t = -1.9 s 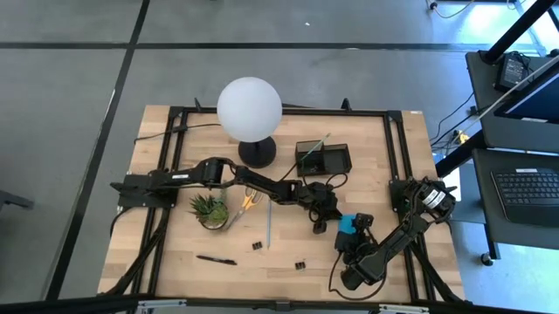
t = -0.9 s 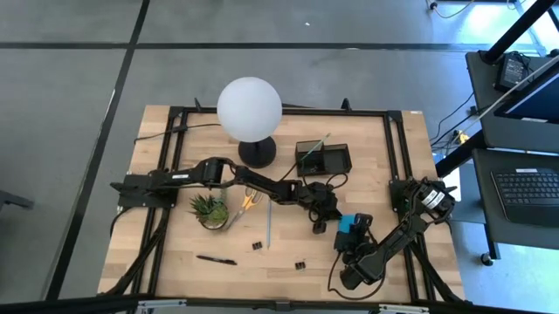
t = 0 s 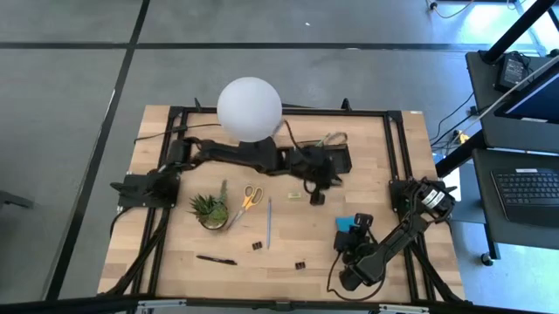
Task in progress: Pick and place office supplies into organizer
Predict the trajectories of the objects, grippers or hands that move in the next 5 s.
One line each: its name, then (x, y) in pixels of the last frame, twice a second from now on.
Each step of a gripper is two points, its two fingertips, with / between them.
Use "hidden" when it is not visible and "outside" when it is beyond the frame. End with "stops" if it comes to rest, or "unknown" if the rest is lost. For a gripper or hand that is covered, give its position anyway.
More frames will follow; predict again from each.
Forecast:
blue sticky note pad: (345, 226) (333, 213) (327, 186) (325, 166) (328, 157) (330, 150) (332, 145) (335, 147) stops
robot's left gripper: (343, 180)/(343, 183) (317, 126)/(318, 129) (274, 112)/(275, 115) (250, 120)/(251, 123) (234, 115)/(235, 118) (225, 119)/(226, 121) (216, 132)/(217, 135) (219, 141)/(220, 143) (221, 145)/(222, 147) stops
robot's right gripper: (350, 226)/(351, 225) (338, 214)/(338, 213) (327, 188)/(328, 187) (332, 163)/(332, 163) (334, 157)/(334, 157) (337, 148)/(337, 147) (338, 144)/(338, 144) (347, 142)/(347, 142) (343, 145)/(343, 145) stops

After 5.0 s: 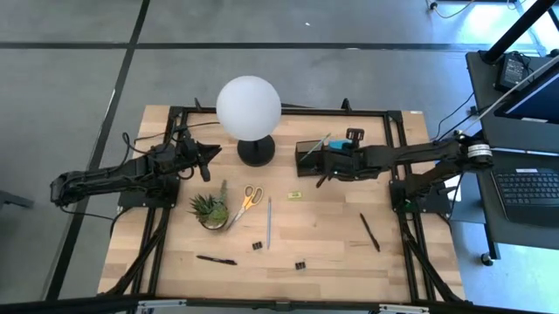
blue sticky note pad: (339, 148) (335, 154) (335, 156) (335, 158) stops
robot's right gripper: (343, 147)/(343, 146) (340, 153)/(340, 153) (339, 155)/(339, 154) (338, 156)/(338, 155) (338, 159)/(338, 158) (338, 160)/(338, 157) (338, 161)/(339, 156) (337, 166)/(337, 161) (337, 171)/(337, 166) (345, 189)/(349, 185) (367, 227)/(372, 223)

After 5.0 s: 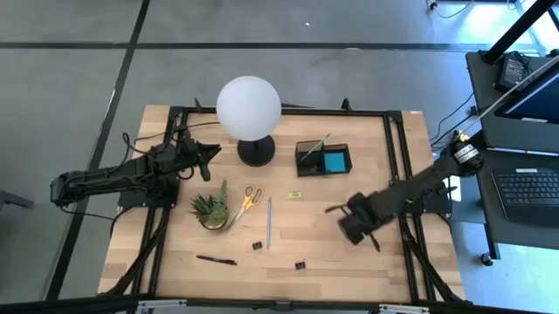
robot's right gripper: (367, 227)/(372, 223) (375, 249)/(380, 245) (369, 257)/(373, 253) (377, 259)/(382, 255) (382, 255)/(387, 251) (375, 257)/(387, 247) (374, 255)/(386, 246) (373, 254)/(385, 245) (370, 254)/(382, 246) (373, 253)/(380, 248) (374, 251)/(380, 247)

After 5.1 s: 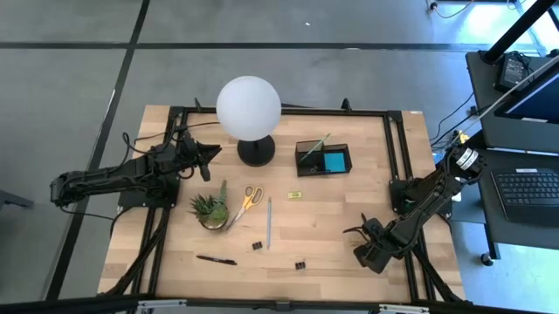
black pen: (370, 232) (370, 232) (370, 232) (365, 234) (367, 232) (376, 214) (362, 213) (347, 212) (339, 214) stops
robot's right gripper: (374, 251)/(380, 247) (374, 252)/(381, 248) (375, 252)/(380, 249) (377, 251)/(379, 250) (380, 249)/(380, 248) (389, 231)/(390, 231) (368, 205)/(368, 205) (358, 199)/(358, 199) (351, 218)/(356, 213) (353, 229)/(361, 222) (346, 226)/(353, 220)

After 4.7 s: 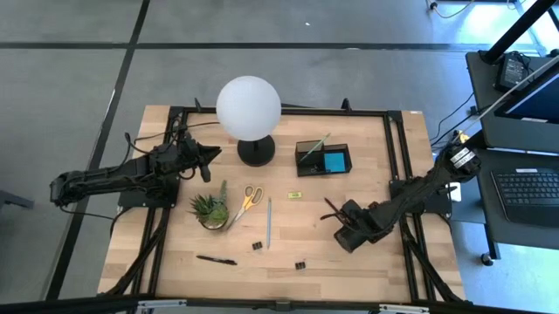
robot's left gripper: (221, 148)/(222, 150) (221, 148)/(222, 150) (221, 148)/(222, 150) (221, 148)/(222, 150) (221, 148)/(222, 150) (221, 148)/(222, 150) (229, 162)/(229, 164) (245, 178)/(244, 184) (278, 186)/(278, 192) (303, 200)/(302, 205) (315, 206)/(313, 211)
robot's right gripper: (348, 229)/(355, 223) (343, 227)/(349, 221) (346, 224)/(349, 221) (347, 224)/(349, 222) (346, 225)/(347, 223) (345, 225)/(346, 223) (343, 226)/(345, 224) (341, 227)/(342, 225) stops

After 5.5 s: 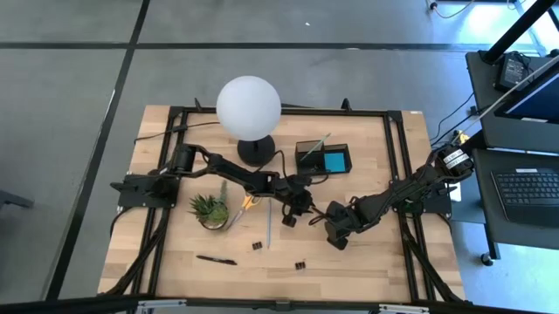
black pen: (329, 218) (328, 217) (326, 217) (324, 216) (323, 216) (323, 216) (323, 210) (328, 185) (321, 155) (317, 152) (315, 150)
robot's left gripper: (316, 207)/(314, 212) (315, 206)/(313, 213) (313, 207)/(311, 213) (313, 198)/(311, 205) (307, 189)/(305, 196) (293, 180)/(292, 187) (270, 180)/(269, 188) (257, 185)/(257, 191) stops
robot's right gripper: (338, 227)/(340, 225) (336, 229)/(337, 226) (336, 229)/(337, 226) (336, 228)/(337, 226) (336, 228)/(337, 226) (336, 228)/(337, 226) (332, 223)/(333, 220) (337, 191)/(338, 188) (339, 158)/(339, 155) (338, 135)/(336, 132) (328, 135)/(326, 134)

